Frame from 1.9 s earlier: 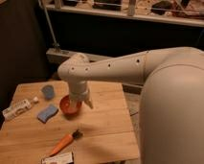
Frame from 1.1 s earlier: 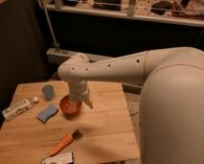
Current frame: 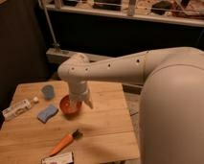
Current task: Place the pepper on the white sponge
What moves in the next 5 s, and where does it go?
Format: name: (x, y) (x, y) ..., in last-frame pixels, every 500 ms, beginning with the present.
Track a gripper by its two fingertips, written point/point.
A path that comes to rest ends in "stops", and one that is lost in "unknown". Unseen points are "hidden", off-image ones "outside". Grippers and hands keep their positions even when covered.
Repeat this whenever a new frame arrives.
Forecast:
robot's right gripper: (71, 107)/(91, 105) (71, 107)/(91, 105) (71, 107)/(91, 105) (71, 107)/(91, 105) (65, 108)/(84, 101) (56, 115)/(71, 101) (54, 124)/(64, 105) (55, 131)/(62, 111) (57, 135)/(64, 115) (57, 136)/(64, 115) (57, 134)/(56, 113)

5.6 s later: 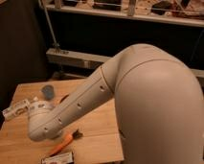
orange toy carrot: (65, 143) (65, 143) (65, 143) (65, 143) (65, 143) (65, 142) (65, 142) (62, 140) (55, 140) (47, 143) (37, 148)
robot's right gripper: (60, 142)/(52, 122) (65, 143)/(56, 125) (69, 145)/(59, 128) (67, 143)/(58, 129) (66, 144)/(59, 130) (66, 142)/(60, 133) (65, 142)/(60, 133) (62, 141)/(57, 132) (56, 141)/(50, 132) (45, 146)/(38, 140) (33, 155)/(24, 151)

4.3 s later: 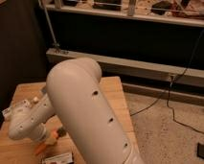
orange toy carrot: (51, 140) (41, 146) (31, 152) (29, 154) (27, 159) (26, 161) (26, 162) (28, 162) hidden hidden hidden
robot's right gripper: (50, 144)/(43, 137) (36, 153)/(27, 148) (32, 157)/(22, 154) (29, 161)/(19, 159) outside outside outside outside outside outside outside/(5, 157)

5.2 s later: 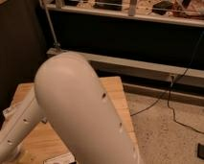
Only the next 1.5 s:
robot's right gripper: (28, 159)/(5, 145) (29, 142)/(13, 121) (36, 136)/(28, 111) (36, 136)/(28, 111)

